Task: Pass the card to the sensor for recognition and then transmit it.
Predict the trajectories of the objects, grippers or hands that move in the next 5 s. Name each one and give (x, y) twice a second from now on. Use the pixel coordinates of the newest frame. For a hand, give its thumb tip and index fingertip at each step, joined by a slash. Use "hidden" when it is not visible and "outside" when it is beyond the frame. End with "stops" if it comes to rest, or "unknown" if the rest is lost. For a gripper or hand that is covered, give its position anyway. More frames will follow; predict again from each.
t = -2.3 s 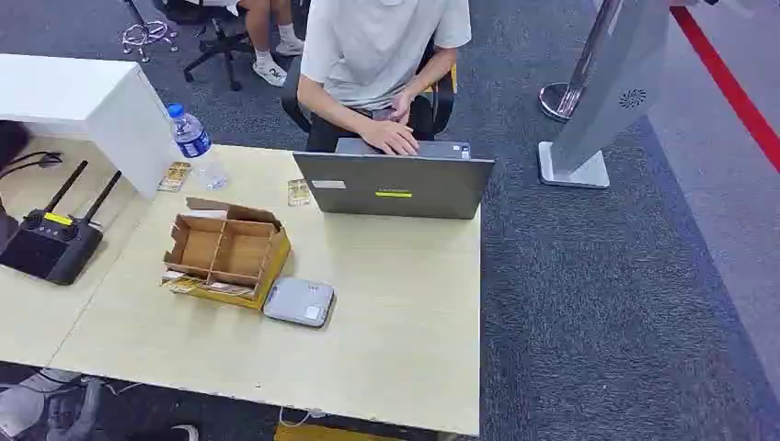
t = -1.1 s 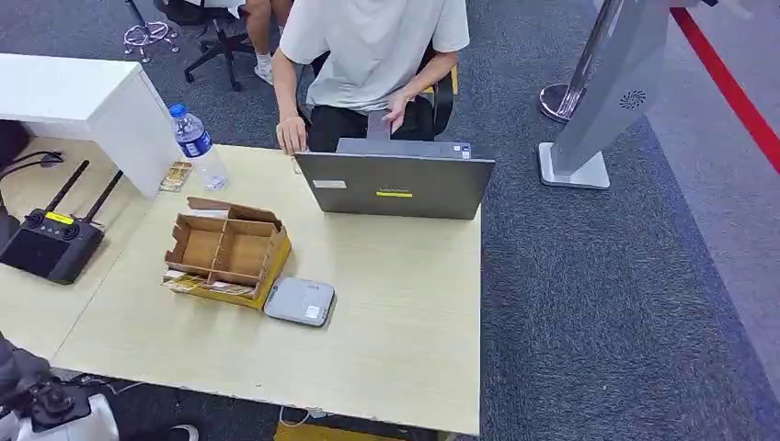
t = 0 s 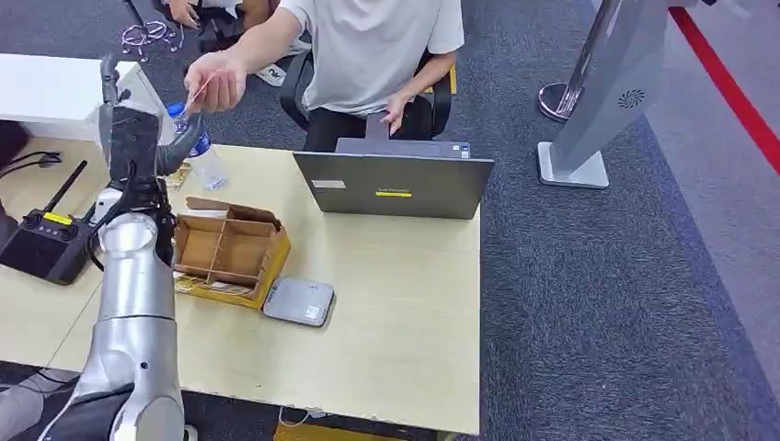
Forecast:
yellow printed card: (195, 96) (233, 71) (272, 45) (302, 175) hidden hidden (297, 282) (286, 225) (258, 124) (244, 83) (282, 162)
dark smartphone: (377, 127) (373, 120) (369, 113) (357, 111) (345, 110) (340, 112) (336, 114) (325, 116) hidden (321, 113) (325, 113)
robot hand: (196, 117)/(111, 57) (233, 84)/(186, 41) (271, 51)/(261, 24) (299, 183)/(300, 164) (303, 256)/(308, 239) (294, 283)/(300, 265) (294, 288)/(300, 271) (285, 235)/(286, 218) (256, 138)/(251, 119) (238, 79)/(227, 47) (258, 118)/(233, 33)
human hand on the left: (194, 88)/(191, 105) (269, 103)/(264, 118) (345, 118)/(338, 130) (342, 108)/(343, 122) (334, 104)/(338, 118) (329, 105)/(333, 120) (325, 109)/(329, 124) (313, 115)/(317, 127) outside (310, 108)/(312, 125) (313, 105)/(315, 121)
human hand on the right: (381, 121)/(390, 134) (379, 113)/(386, 127) (377, 106)/(383, 121) (369, 103)/(372, 118) (389, 105)/(394, 120) (399, 101)/(404, 116) (340, 92)/(340, 115) (280, 109)/(291, 139) (262, 102)/(283, 125) (246, 77)/(246, 92) (281, 154)/(286, 167)

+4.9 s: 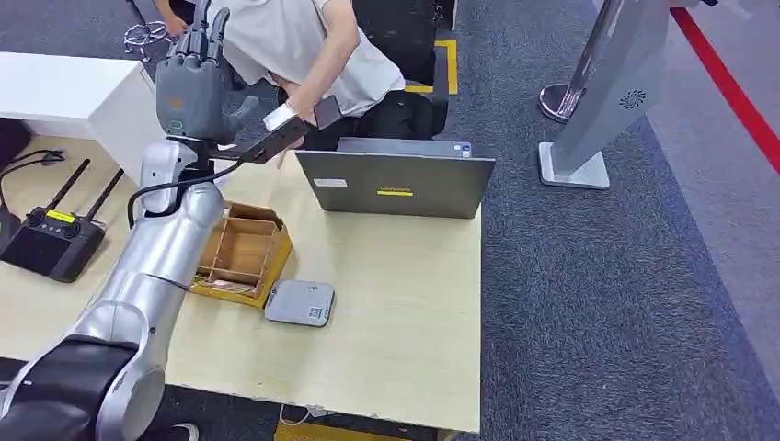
yellow printed card: (277, 158) (292, 170) stops
robot hand: (255, 100)/(225, 11) (261, 200)/(253, 126) (245, 275)/(252, 212) (226, 290)/(240, 228) (229, 292)/(244, 227) (237, 280)/(242, 217) (240, 279)/(239, 222) (241, 294)/(247, 241) (237, 288)/(247, 235) (233, 282)/(246, 228) (238, 290)/(255, 238)
human hand on the right: (273, 152)/(279, 167) (316, 146)/(323, 154) (374, 126)/(385, 132) (410, 124)/(420, 131) (323, 155)/(334, 166) (216, 194)/(232, 210) (219, 196)/(237, 211) (212, 199)/(231, 212) stops

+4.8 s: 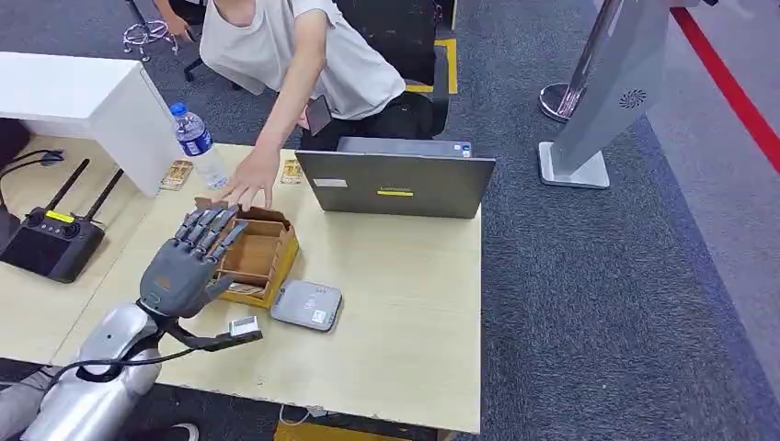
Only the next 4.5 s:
yellow printed card: (243, 287) (243, 287) (244, 287) (243, 286) (243, 286) (245, 284) (246, 256) (244, 192) (242, 127) (240, 89)
robot hand: (230, 279)/(246, 224) (249, 307)/(268, 258) (221, 322)/(251, 267) (233, 290)/(257, 235) (237, 293)/(255, 249) (240, 289)/(247, 269) (241, 261)/(243, 246) (240, 198)/(239, 182) (238, 134)/(234, 119) (238, 96)/(232, 80)
human hand on the right: (214, 199)/(230, 210) (216, 199)/(230, 212) (216, 199)/(232, 212) (214, 199)/(230, 212) (214, 199)/(232, 212) (216, 198)/(232, 212) (222, 181)/(233, 196) (230, 142)/(238, 157) (238, 104)/(242, 117) (243, 80)/(245, 94)

